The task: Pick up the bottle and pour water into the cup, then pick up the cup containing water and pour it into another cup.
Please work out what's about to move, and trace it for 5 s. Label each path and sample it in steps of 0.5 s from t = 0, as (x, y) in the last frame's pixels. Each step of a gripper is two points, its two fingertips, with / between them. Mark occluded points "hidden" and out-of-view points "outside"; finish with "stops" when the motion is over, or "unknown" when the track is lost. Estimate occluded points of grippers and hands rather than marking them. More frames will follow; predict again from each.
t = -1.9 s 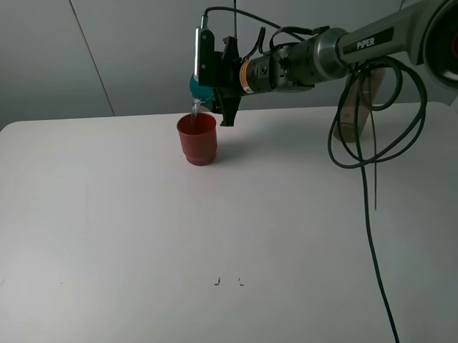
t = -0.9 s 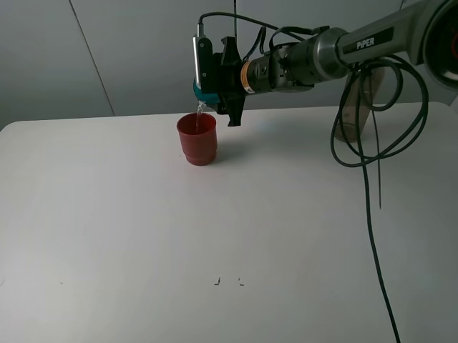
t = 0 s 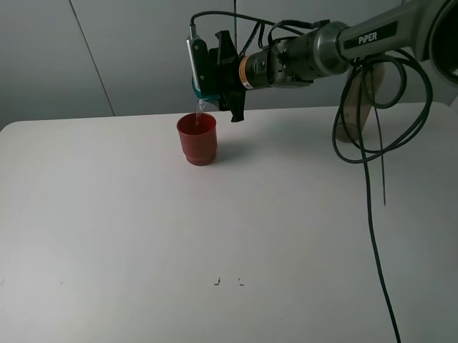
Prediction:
teal translucent cup: (211, 83) (210, 81) (206, 78) (205, 78) (205, 80) (205, 79) (203, 75) (229, 62) (268, 48) (316, 103) (301, 133)
black robot gripper: (210, 101)/(202, 65) (210, 100)/(199, 64) (208, 96)/(195, 61) (210, 96)/(193, 63) (212, 95)/(191, 65) (211, 95)/(190, 65) (205, 93)/(191, 59) (217, 78)/(224, 48) (243, 59)/(270, 40) (291, 104)/(320, 95) (280, 139)/(305, 126)

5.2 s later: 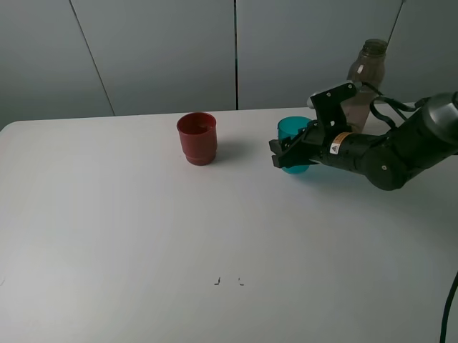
black robot gripper: (274, 154)/(298, 139) (273, 158)/(298, 142) (269, 159)/(301, 141) (299, 179)/(329, 158) (370, 177)/(393, 153) outside outside outside outside outside outside

